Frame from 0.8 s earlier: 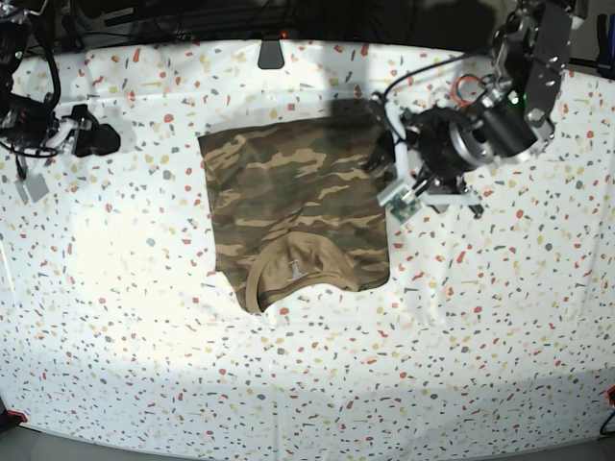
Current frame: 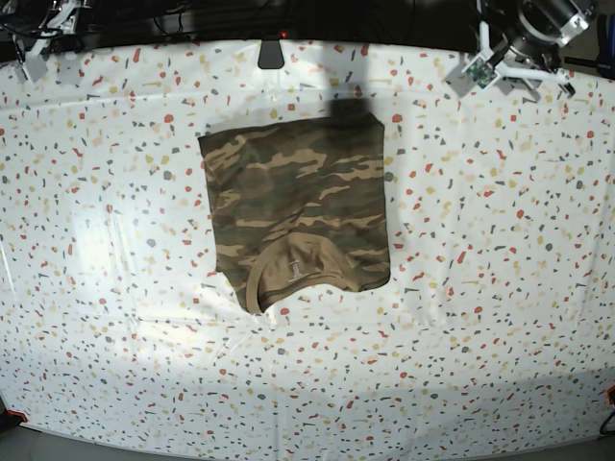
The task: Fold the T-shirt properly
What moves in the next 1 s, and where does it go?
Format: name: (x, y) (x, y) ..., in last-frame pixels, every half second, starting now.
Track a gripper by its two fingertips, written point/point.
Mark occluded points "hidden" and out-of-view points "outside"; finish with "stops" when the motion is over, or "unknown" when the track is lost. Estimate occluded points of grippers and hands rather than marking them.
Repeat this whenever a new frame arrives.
robot's left gripper: (504, 75)/(486, 56) (511, 9)/outside outside
robot's right gripper: (109, 31)/(90, 39) (122, 24)/(102, 30) outside

